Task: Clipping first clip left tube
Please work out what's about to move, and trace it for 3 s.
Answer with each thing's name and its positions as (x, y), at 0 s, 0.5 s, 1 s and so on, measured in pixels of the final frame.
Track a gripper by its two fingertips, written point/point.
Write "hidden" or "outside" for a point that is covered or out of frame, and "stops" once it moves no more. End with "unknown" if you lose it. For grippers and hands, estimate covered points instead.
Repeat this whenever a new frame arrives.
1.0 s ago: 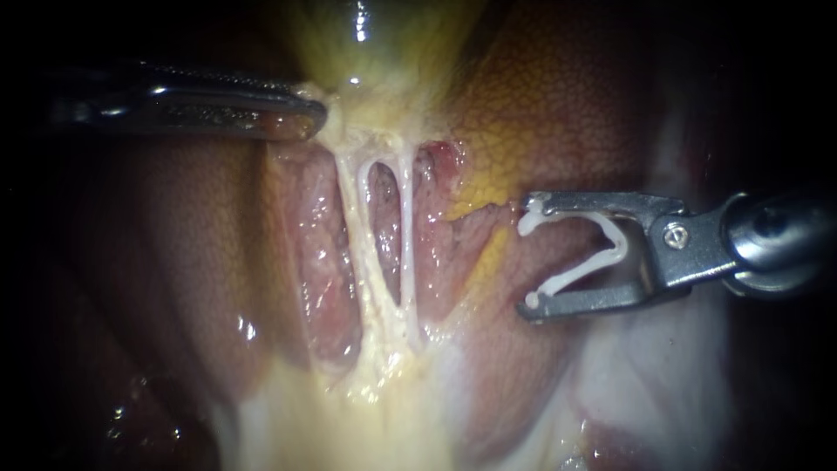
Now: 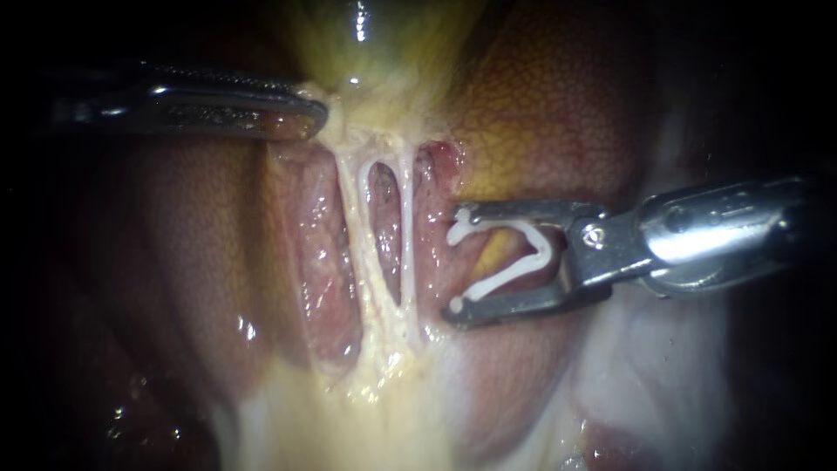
white surgical clip: (502, 256) (460, 284) (435, 290) (418, 290) (388, 301) (382, 336) (375, 344)
right gripper: (459, 212)/(446, 315) (415, 247)/(411, 341) (394, 258)/(391, 348) (378, 259)/(377, 344) (344, 275)/(356, 358) (329, 318)/(356, 397) (321, 335)/(344, 396)

